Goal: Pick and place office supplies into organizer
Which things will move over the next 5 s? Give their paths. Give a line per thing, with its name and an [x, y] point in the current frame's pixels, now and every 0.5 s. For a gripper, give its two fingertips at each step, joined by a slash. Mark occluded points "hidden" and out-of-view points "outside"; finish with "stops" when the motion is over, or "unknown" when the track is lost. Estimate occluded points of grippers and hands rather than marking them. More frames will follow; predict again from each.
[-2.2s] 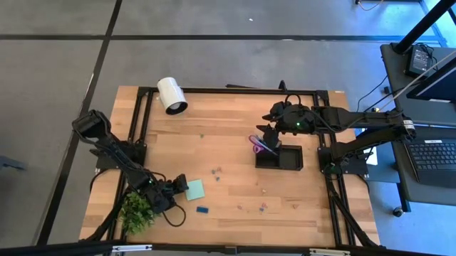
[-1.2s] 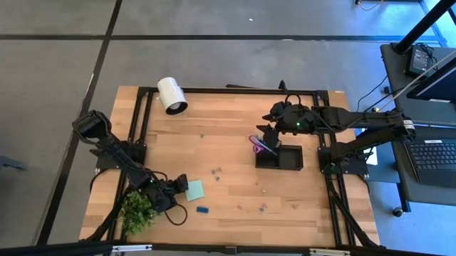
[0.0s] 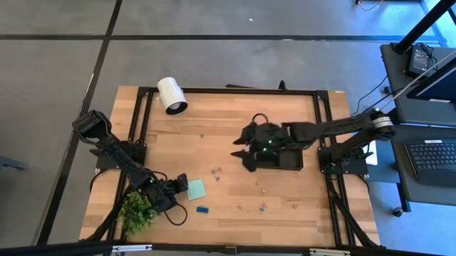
mint green sticky note pad: [195, 189] [195, 189] [196, 189] [196, 188] [196, 188] [196, 188] [197, 188] [197, 188] [197, 188] [204, 177] [220, 154]
robot's left gripper: [188, 189]/[187, 190] [188, 189]/[187, 190] [188, 188]/[187, 189] [188, 188]/[187, 188] [189, 187]/[188, 187] [191, 185]/[189, 186] [193, 185]/[191, 186] [194, 188]/[193, 189] [194, 188]/[194, 188] [198, 179]/[198, 179] [219, 151]/[219, 151]
robot's right gripper: [231, 155]/[233, 144] [213, 177]/[213, 165] [208, 184]/[207, 173] [202, 193]/[201, 182] [203, 192]/[202, 182] [203, 192]/[202, 181] [203, 191]/[202, 181] [203, 191]/[202, 181] [203, 191]/[202, 181] [213, 173]/[212, 162] [244, 150]/[244, 138]

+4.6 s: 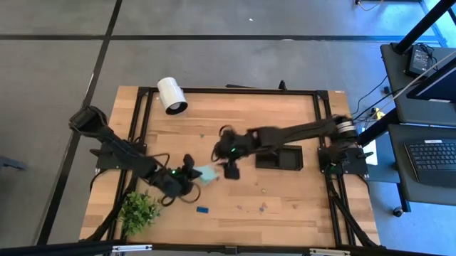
mint green sticky note pad: [206, 174] [223, 149] [231, 145] [238, 142] [241, 143] [240, 142] [241, 142] [241, 142] [239, 140] [237, 138] [237, 137]
robot's left gripper: [202, 174]/[202, 174] [219, 146]/[219, 146] [229, 133]/[229, 133] [237, 139]/[237, 139] [239, 139]/[239, 139] [238, 138]/[238, 138] [238, 138]/[238, 138] [239, 138]/[239, 138] [235, 133]/[235, 133] stops
robot's right gripper: [217, 165]/[217, 154] [251, 146]/[252, 133] [259, 144]/[261, 132] [255, 145]/[255, 132] [247, 148]/[246, 135] [246, 146]/[245, 137] [245, 146]/[245, 137] [245, 145]/[245, 137] [244, 144]/[244, 138] [242, 142]/[242, 136] [242, 142]/[243, 132]

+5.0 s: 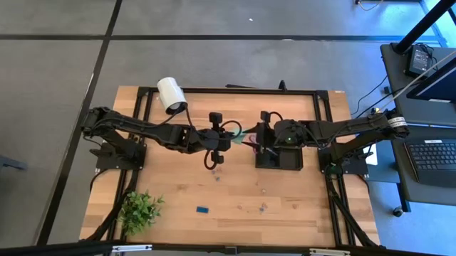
mint green sticky note pad: [237, 137] [239, 137] [239, 138] [239, 139] [247, 138] [269, 134] [285, 142] [292, 153] [289, 156] [286, 160] [284, 160]
robot's left gripper: [234, 133]/[234, 133] [235, 134]/[235, 134] [235, 135]/[235, 135] [236, 136]/[236, 136] [233, 134]/[233, 140] [224, 130]/[224, 136] [225, 125]/[225, 130] [226, 121]/[227, 127] [227, 118]/[228, 123] stops
robot's right gripper: [242, 142]/[243, 133] [238, 145]/[238, 132] [237, 141]/[237, 136] [238, 136]/[238, 135] [246, 130]/[246, 130] [277, 128]/[277, 128] [289, 137]/[289, 137] [297, 148]/[297, 148] [293, 151]/[293, 151] [288, 157]/[288, 156] [286, 156]/[286, 155]

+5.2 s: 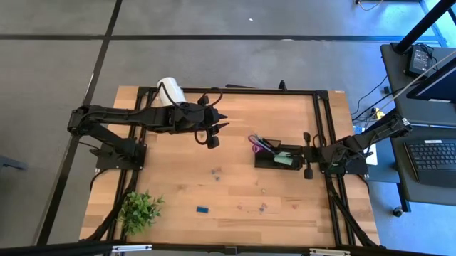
robot's left gripper: [227, 118]/[228, 123] [227, 118]/[228, 123] [227, 118]/[228, 123] [226, 119]/[227, 124] [225, 119]/[226, 124] [224, 120]/[225, 125] [224, 120]/[225, 125] [225, 121]/[225, 127] [225, 122]/[225, 127] [222, 140]/[221, 145] [214, 172]/[210, 180]
robot's right gripper: [286, 156]/[286, 156] [286, 156]/[286, 156] [287, 152]/[287, 151] [292, 146]/[292, 146] [289, 149]/[289, 149] [287, 149]/[287, 149] [285, 160]/[286, 158] [287, 162]/[290, 156] [285, 163]/[290, 156] [288, 155]/[291, 147] [287, 138]/[291, 130]

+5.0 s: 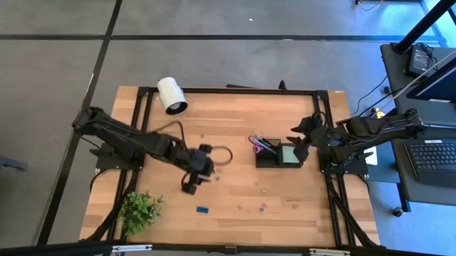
small blue eraser: [202, 210] hidden hidden hidden hidden [227, 183] [238, 173] [256, 156] stops
robot's left gripper: [214, 172]/[210, 180] [211, 197]/[209, 206] [204, 205]/[202, 214] [202, 205]/[201, 212] [202, 202]/[201, 206] [211, 196]/[211, 199] [240, 173]/[239, 176] [255, 154]/[255, 158] stops
robot's right gripper: [287, 138]/[291, 130] [285, 132]/[290, 124] [286, 129]/[290, 121] [286, 129]/[290, 121] [286, 129]/[290, 121] [286, 129]/[290, 121] [286, 129]/[290, 121] [285, 133]/[288, 124] [276, 137]/[280, 133] [262, 153]/[267, 150] [255, 154]/[260, 152]

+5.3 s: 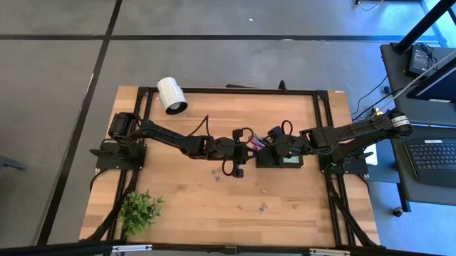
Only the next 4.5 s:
robot's left gripper: [257, 152]/[257, 155] [257, 150]/[257, 154] [254, 149]/[255, 158] [246, 140]/[247, 149] [245, 140]/[246, 149] [245, 140]/[246, 149] [245, 140]/[246, 149] [244, 140]/[246, 149] [231, 147]/[231, 155] [218, 156]/[216, 163]
robot's right gripper: [257, 154]/[259, 152] [258, 153]/[259, 152] [263, 153]/[263, 153] [270, 154]/[271, 153] [269, 158]/[270, 158] [270, 160]/[270, 160] [270, 160]/[271, 160] [269, 161]/[272, 159] [268, 165]/[270, 162] [265, 160]/[266, 158]

